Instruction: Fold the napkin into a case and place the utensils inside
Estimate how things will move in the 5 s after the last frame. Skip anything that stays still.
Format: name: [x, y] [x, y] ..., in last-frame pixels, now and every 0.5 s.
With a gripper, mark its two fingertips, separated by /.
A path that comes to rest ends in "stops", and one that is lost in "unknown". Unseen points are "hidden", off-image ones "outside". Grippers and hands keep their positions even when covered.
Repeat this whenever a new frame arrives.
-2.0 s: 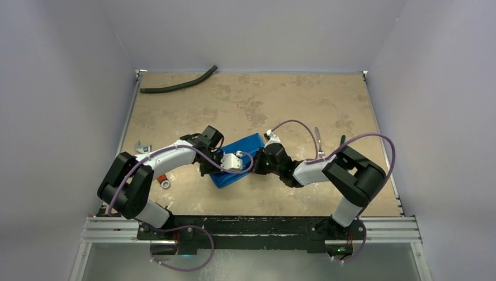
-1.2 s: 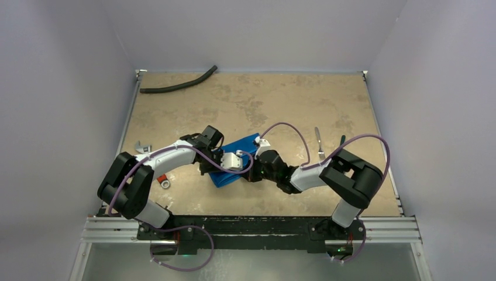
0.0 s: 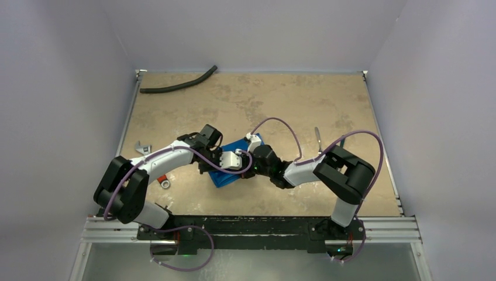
blue cloth napkin: [236, 160] [236, 160] [235, 159] [235, 158] [236, 158] [238, 158] [240, 159] [242, 162] [248, 165] stops
robot's left gripper: [212, 169]/[212, 170] [212, 169]/[212, 169] [210, 171]/[210, 172] [212, 180]/[212, 181] [211, 180]/[211, 180] [211, 178]/[211, 179] [211, 176]/[211, 177] [213, 169]/[212, 177] [221, 164]/[221, 168] [219, 161]/[219, 162] [218, 163]/[218, 165]
robot's right gripper: [232, 171]/[232, 171] [233, 172]/[233, 172] [234, 170]/[234, 170] [234, 170]/[234, 170] [243, 163]/[247, 163] [237, 130]/[238, 130] [247, 138]/[247, 138] [255, 140]/[255, 140] [267, 147]/[267, 147] [271, 153]/[271, 153] [264, 150]/[264, 150]

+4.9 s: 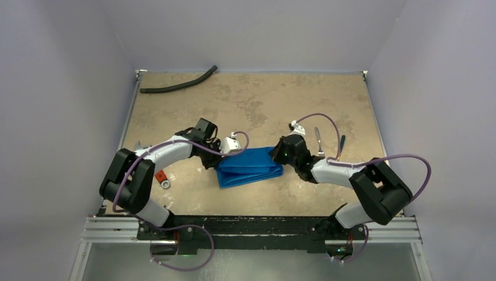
robot's left gripper: [218, 165]/[218, 166] [218, 143]/[219, 152] [220, 183]/[215, 192] [225, 182]/[221, 189] [228, 180]/[225, 184] [226, 180]/[226, 181] [228, 178]/[227, 179] stops
robot's right gripper: [269, 153]/[269, 153] [235, 152]/[235, 152] [230, 159]/[230, 159] [233, 165]/[233, 165] [233, 164]/[233, 164] [233, 165]/[233, 165] [236, 165]/[238, 163] [238, 173]/[243, 161] [231, 186]/[234, 172] stops

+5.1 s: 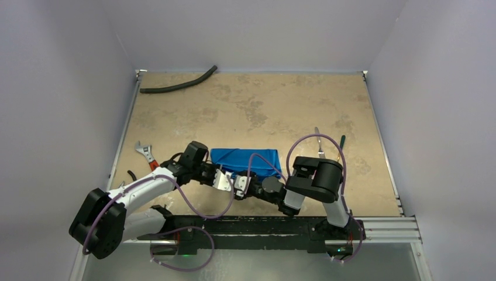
robot's left gripper: [224, 176]/[224, 177] [224, 176]/[224, 177] [224, 175]/[224, 176] [225, 173]/[225, 174] [225, 173]/[225, 174] [225, 173]/[225, 174] [224, 161]/[223, 167] [224, 159]/[224, 164] [221, 158]/[224, 167] [221, 162]/[223, 169] [222, 163]/[222, 163]
robot's right gripper: [228, 186]/[232, 173] [228, 188]/[232, 173] [230, 185]/[234, 168] [225, 184]/[229, 168] [226, 179]/[227, 173] [228, 174]/[228, 174] [230, 177]/[230, 177] [230, 178]/[230, 178] [229, 180]/[229, 180] [228, 181]/[228, 181] [224, 176]/[224, 176]

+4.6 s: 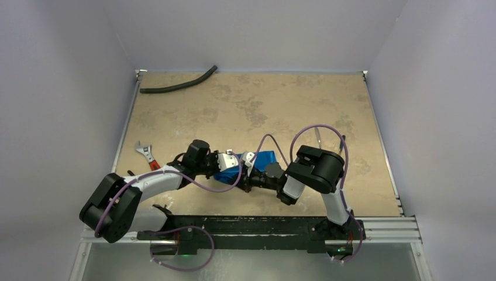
robot's left gripper: [222, 164]/[222, 167] [222, 162]/[222, 162] [223, 161]/[223, 162] [223, 162]/[223, 163] [223, 162]/[223, 163] [224, 164]/[224, 164] [221, 155]/[224, 162] [221, 150]/[224, 160] [222, 152]/[224, 158] [223, 153]/[224, 154] [224, 156]/[224, 157]

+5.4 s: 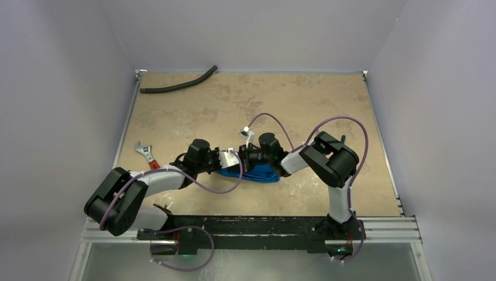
robot's left gripper: [223, 158]/[223, 159] [223, 159]/[224, 159] [223, 156]/[223, 157] [225, 150]/[225, 152] [225, 154]/[227, 158] [224, 150]/[227, 161] [225, 146]/[228, 167] [222, 146]/[225, 162] [222, 147]/[225, 160] [223, 149]/[225, 161] [224, 156]/[224, 157]

